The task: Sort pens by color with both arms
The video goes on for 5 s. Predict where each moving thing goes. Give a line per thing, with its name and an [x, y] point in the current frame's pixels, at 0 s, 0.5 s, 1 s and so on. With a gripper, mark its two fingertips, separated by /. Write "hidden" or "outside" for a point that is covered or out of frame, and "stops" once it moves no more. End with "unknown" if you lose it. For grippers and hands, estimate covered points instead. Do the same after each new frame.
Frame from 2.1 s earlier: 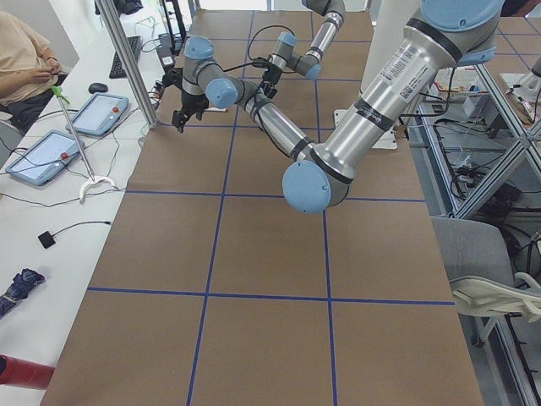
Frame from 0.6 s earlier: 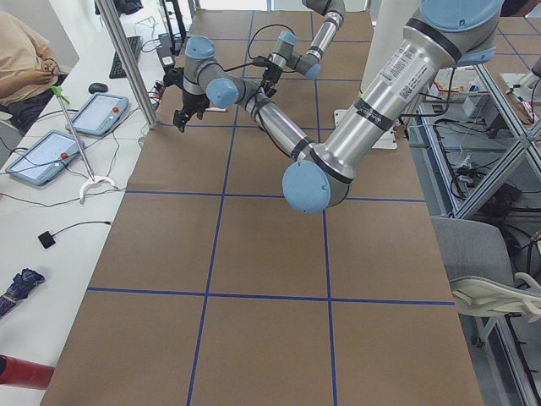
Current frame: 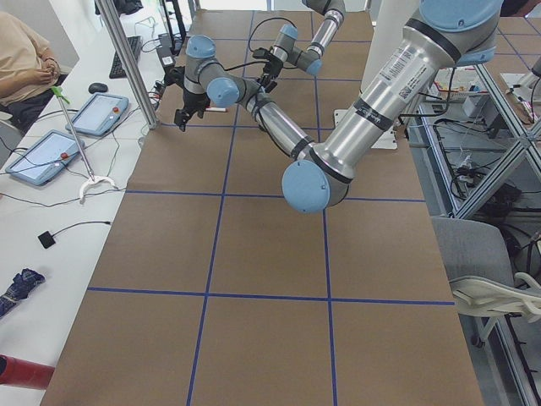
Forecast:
robot's left gripper: [183, 130]/[200, 118] [184, 130]/[200, 118] [186, 128]/[202, 116] [190, 127]/[206, 115] [192, 129]/[208, 117] [194, 132]/[210, 120] [194, 134]/[210, 122] [194, 134]/[210, 122] [195, 133]/[211, 121] [197, 131]/[212, 118] [204, 121]/[218, 107]
robot's right gripper: [257, 100]/[255, 100] [252, 86]/[250, 85] [243, 73]/[242, 72] [232, 64]/[232, 63] [214, 71]/[215, 70] [196, 78]/[198, 77] [189, 83]/[191, 81] [194, 90]/[196, 88] [203, 94]/[205, 91] [205, 91]/[211, 83] [204, 85]/[210, 77]

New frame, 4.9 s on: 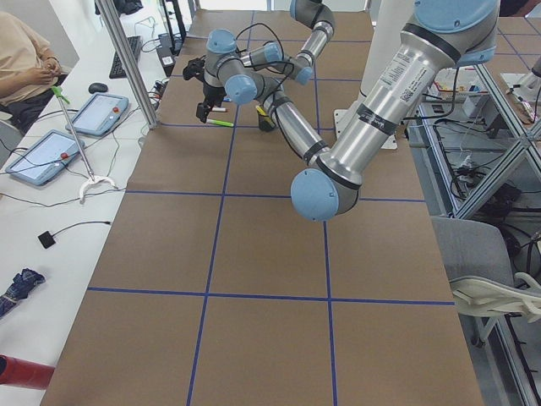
robot's left gripper: [203, 123]/[217, 109] [212, 114]/[223, 99] [232, 112]/[239, 96] [253, 106]/[257, 93] [257, 104]/[260, 93] [256, 106]/[258, 99] [256, 109]/[257, 103] stops
robot's right gripper: [204, 85]/[209, 78] [211, 78]/[214, 70] [221, 54]/[223, 47] [228, 37]/[226, 31] [230, 32]/[228, 26] stops

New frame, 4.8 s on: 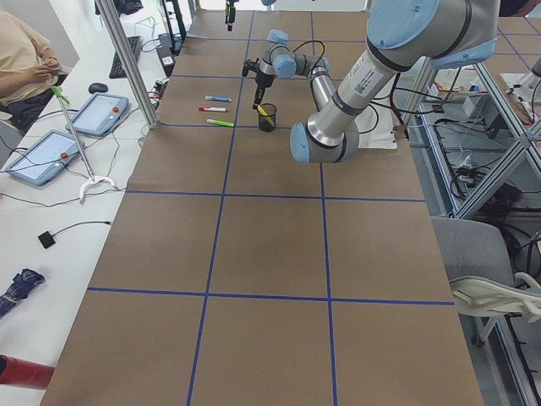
yellow marker: [265, 116] [266, 103] [259, 88] [248, 71] [223, 72] [201, 79] [191, 103] [190, 117] [198, 120] [212, 134] [219, 137]
robot's left gripper: [255, 110]/[255, 108] [255, 99]/[256, 97] [253, 77]/[253, 75] [238, 61]/[239, 58] [212, 58]/[213, 55] [186, 71]/[187, 68] [176, 99]/[177, 96] [186, 110]/[186, 107] [194, 113]/[195, 110] [204, 114]/[206, 107] [211, 105]/[218, 91]

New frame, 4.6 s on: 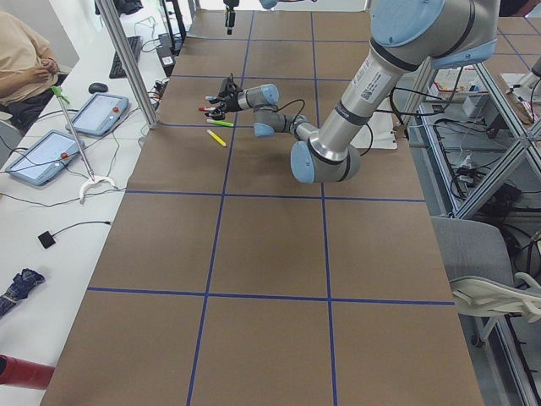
robot's left gripper: [207, 113]/[211, 103] [214, 102]/[221, 88] [220, 98]/[227, 86] [215, 99]/[226, 89] [188, 138]/[207, 127] [174, 189]/[195, 170] [183, 246]/[200, 220] [209, 288]/[223, 260] [219, 303]/[231, 274] [219, 309]/[232, 280] [218, 309]/[231, 279]
robot's right gripper: [230, 36]/[228, 29] [229, 36]/[227, 29] [229, 34]/[227, 27] [231, 28]/[229, 20] [240, 14]/[238, 7] [256, 4]/outside [270, 5]/outside [272, 6]/outside [265, 5]/outside [262, 4]/outside [268, 6]/outside

